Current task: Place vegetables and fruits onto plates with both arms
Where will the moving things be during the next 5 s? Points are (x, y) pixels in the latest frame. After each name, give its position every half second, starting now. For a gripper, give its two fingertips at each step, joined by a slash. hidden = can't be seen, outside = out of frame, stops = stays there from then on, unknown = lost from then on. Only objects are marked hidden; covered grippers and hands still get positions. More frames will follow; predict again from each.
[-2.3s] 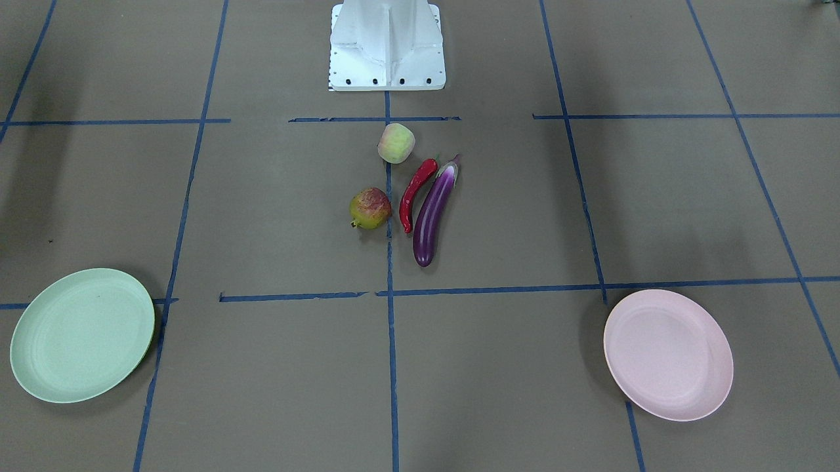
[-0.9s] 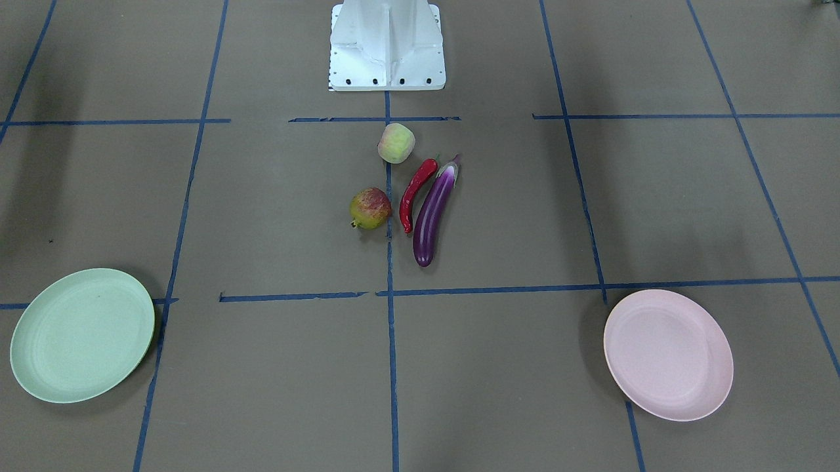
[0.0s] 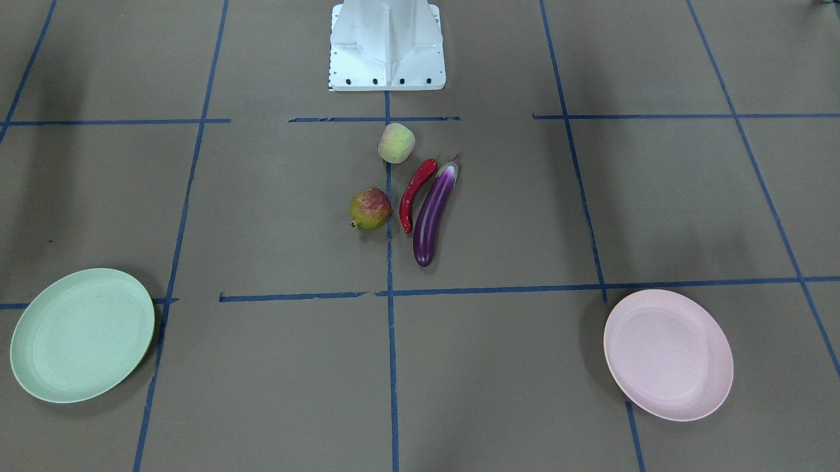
red-green pomegranate: (370, 208) (370, 208) (370, 208) (370, 208) (370, 208) (370, 208) (368, 209) (275, 236) (188, 264) (115, 298) (46, 329)
robot's left gripper: outside outside outside outside outside outside outside (823, 144)/(779, 128) (701, 172)/(661, 149) (532, 193)/(493, 168) (461, 189)/(425, 169)
robot's right gripper: outside (38, 143)/outside (197, 166)/(149, 173) (348, 194)/(307, 185) (380, 213)/(343, 197) (385, 219)/(349, 203) (383, 220)/(355, 206) (292, 241)/(260, 227) (136, 301)/(95, 289) (60, 336)/(16, 327) (75, 331)/(22, 323)

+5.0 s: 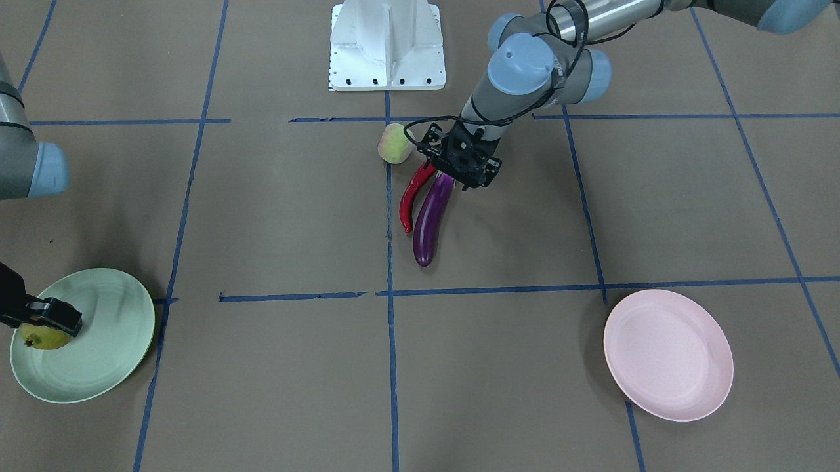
purple eggplant: (433, 212) (432, 212) (430, 212) (430, 212) (431, 212) (435, 214) (481, 237) (561, 271) (648, 304) (734, 337) (720, 343)
robot's left gripper: (463, 189)/(427, 169) (447, 194)/(417, 177) (452, 205)/(427, 190) (451, 206)/(424, 190) (449, 206)/(422, 191) (451, 210)/(427, 197) (468, 221)/(454, 214) (603, 274)/(586, 271) (723, 313)/(705, 312) (738, 318)/(720, 317) (730, 329)/(694, 327)
robot's right gripper: (74, 332)/(20, 323) (82, 321)/(30, 315) (81, 318)/(29, 312) (80, 318)/(29, 311) (79, 317)/(28, 309) (80, 317)/(30, 308) (162, 276)/(117, 267) (306, 186)/(267, 178) (385, 139)/(346, 128) (412, 148)/(374, 135) (411, 157)/(374, 143)

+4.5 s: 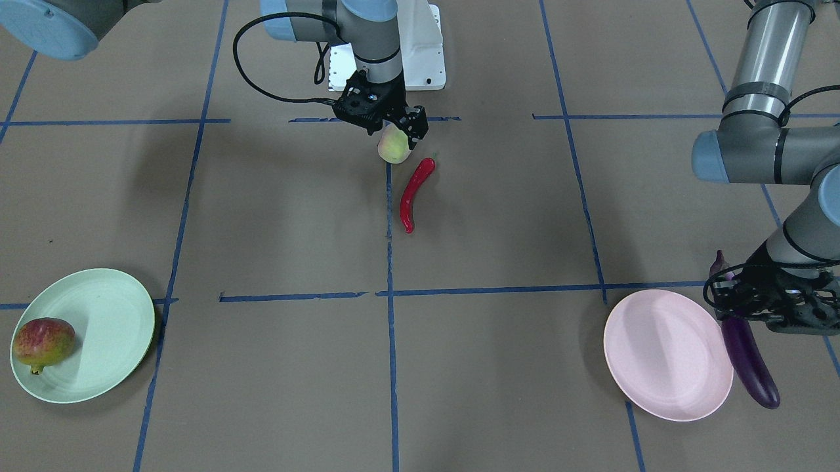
pale green peach: (395, 144) (383, 149) (370, 154) (279, 208) (187, 262) (95, 315) (92, 320) (99, 318) stops
purple eggplant: (742, 340) (718, 343) (696, 346) (690, 345) (685, 344) stops
red chili pepper: (413, 193) (413, 193) (413, 193) (413, 193) (413, 193) (413, 193) (437, 210) (463, 230) (510, 261) (600, 316) (657, 352)
robot's left gripper: (737, 318)/(720, 318) (729, 329)/(690, 327) (699, 328)/(646, 323) (537, 254)/(492, 238) (437, 198)/(398, 175) (430, 190)/(394, 169) (431, 190)/(404, 176) (427, 188)/(418, 184) (530, 257)/(518, 257) (640, 319)/(627, 320) (668, 338)/(633, 337)
robot's right gripper: (413, 150)/(375, 136) (410, 158)/(374, 143) (377, 170)/(350, 160) (246, 235)/(211, 227) (129, 310)/(88, 305) (100, 329)/(57, 325) (111, 325)/(53, 321) (122, 312)/(66, 307) (135, 271)/(83, 266) (130, 241)/(81, 235) (124, 235)/(75, 229)

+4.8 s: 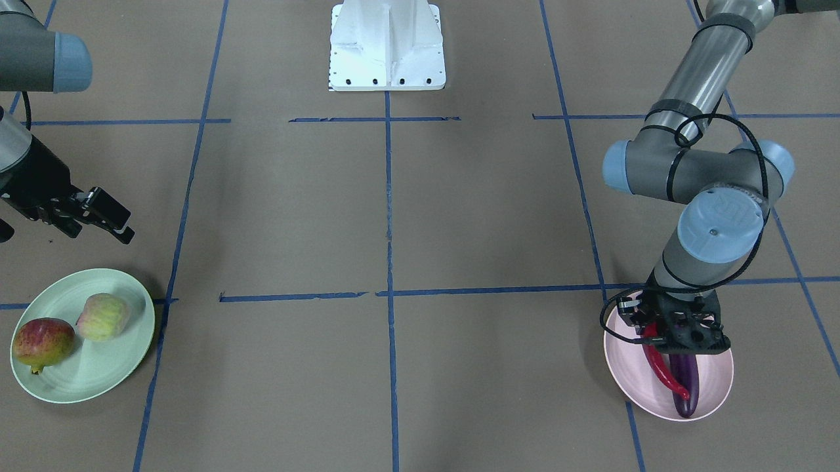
robot's left gripper: (659, 335)/(640, 335) (677, 324)/(624, 321) (753, 293)/(699, 281) outside/(814, 225) outside outside outside outside outside outside outside/(839, 120)
robot's right gripper: (127, 238)/(78, 232) (114, 221)/(66, 215) (69, 205)/(19, 200) outside outside outside outside outside outside outside outside

